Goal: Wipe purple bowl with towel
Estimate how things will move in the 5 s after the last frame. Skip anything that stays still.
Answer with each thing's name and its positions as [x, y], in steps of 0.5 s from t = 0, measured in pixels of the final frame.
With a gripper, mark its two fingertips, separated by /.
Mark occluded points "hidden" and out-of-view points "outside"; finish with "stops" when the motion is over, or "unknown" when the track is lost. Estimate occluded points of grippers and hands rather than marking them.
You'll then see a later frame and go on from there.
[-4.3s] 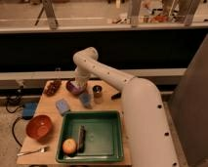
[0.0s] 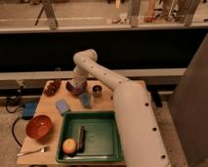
robot's right gripper: [77, 85]/[76, 84] [77, 88]/[76, 87] [77, 87]/[76, 87] [78, 87]/[77, 86] [79, 86]/[78, 85] [77, 86]/[76, 85] [75, 86]/[74, 85] [76, 88]/[75, 87] [77, 89]/[76, 88] [80, 89]/[79, 88] [81, 88]/[80, 87]

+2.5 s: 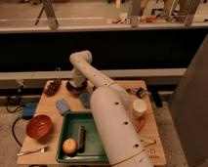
robot's right gripper: [77, 86]/[76, 85] [75, 86]/[74, 85] [76, 88]/[75, 87] [77, 89]/[76, 88] [80, 89]/[79, 88] [81, 88]/[80, 87] [78, 87]/[77, 86] [73, 88]/[72, 87] [75, 89]/[74, 89] [79, 89]/[78, 89] [80, 86]/[79, 86]

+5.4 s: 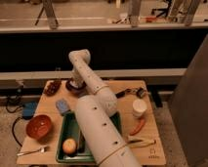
robot's right gripper: [79, 86]/[78, 86] [75, 87]/[74, 87] [74, 90]/[73, 89] [77, 89]/[77, 89] [78, 85]/[77, 84] [75, 85]/[74, 84] [74, 87]/[73, 87] [79, 87]/[78, 87] [79, 85]/[78, 84] [76, 85]/[75, 84] [73, 86]/[72, 85]

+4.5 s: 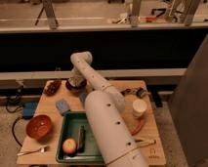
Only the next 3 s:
robot's right gripper: [76, 85]/[75, 84] [73, 86]/[72, 85] [76, 87]/[75, 87] [82, 86]/[81, 85] [79, 84]/[78, 83] [74, 85]/[73, 85] [77, 87]/[77, 86]

